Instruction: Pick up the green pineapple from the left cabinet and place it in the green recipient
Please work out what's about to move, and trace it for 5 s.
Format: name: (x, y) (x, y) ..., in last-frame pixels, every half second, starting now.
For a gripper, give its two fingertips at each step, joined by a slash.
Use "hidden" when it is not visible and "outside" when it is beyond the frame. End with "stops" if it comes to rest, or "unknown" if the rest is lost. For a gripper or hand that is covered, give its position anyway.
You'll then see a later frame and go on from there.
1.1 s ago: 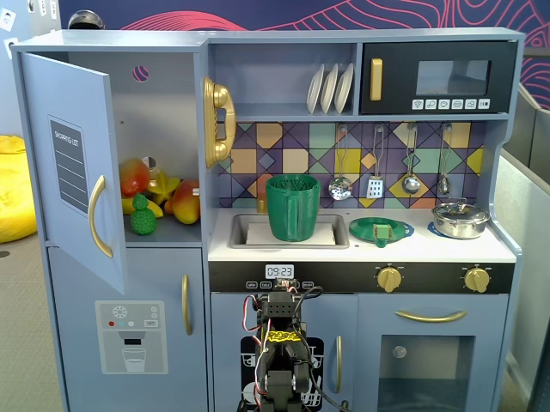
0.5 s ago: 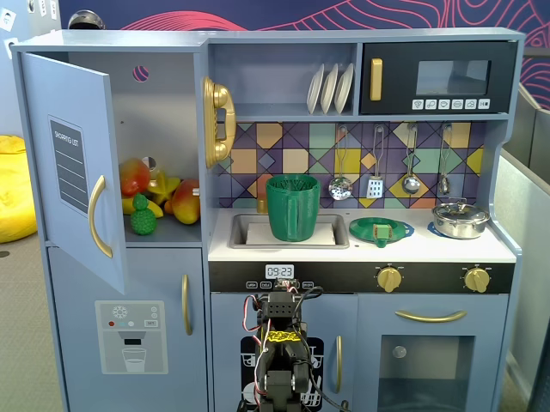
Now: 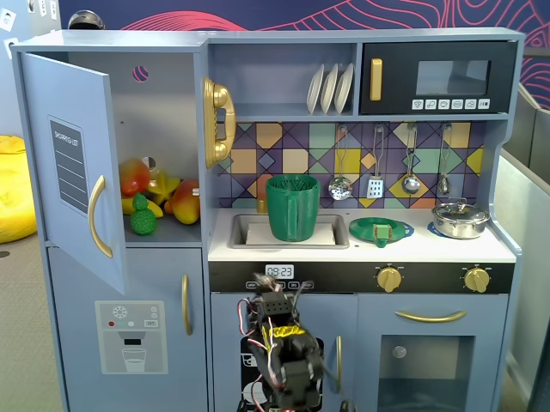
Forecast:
green toy pineapple: (143, 216) (143, 216) (143, 216) (143, 216) (141, 216) (134, 215) (137, 212) (162, 206) hidden hidden hidden
gripper: (269, 356)/(269, 356) (189, 251)/(188, 244) (168, 220)/(164, 198) (163, 213)/(161, 190) (162, 213)/(159, 190) (145, 211)/(143, 190) (145, 211)/(142, 205) (177, 196)/(172, 191) (208, 189)/(203, 185) (282, 163)/(281, 156) (302, 155)/(301, 148)

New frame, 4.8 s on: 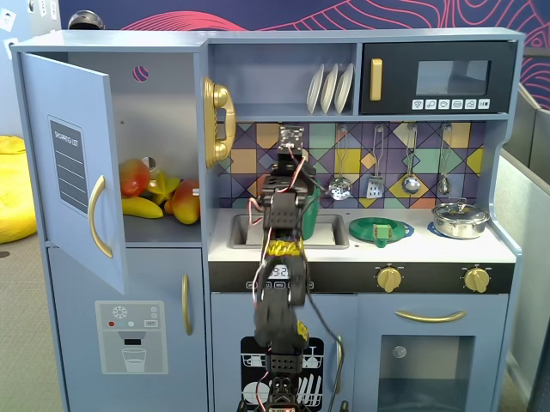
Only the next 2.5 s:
gripper: (299, 153)/(299, 146) (297, 154)/(296, 147) (298, 157)/(297, 136) (284, 193)/(282, 177) (297, 291)/(297, 277) (295, 368)/(297, 356)

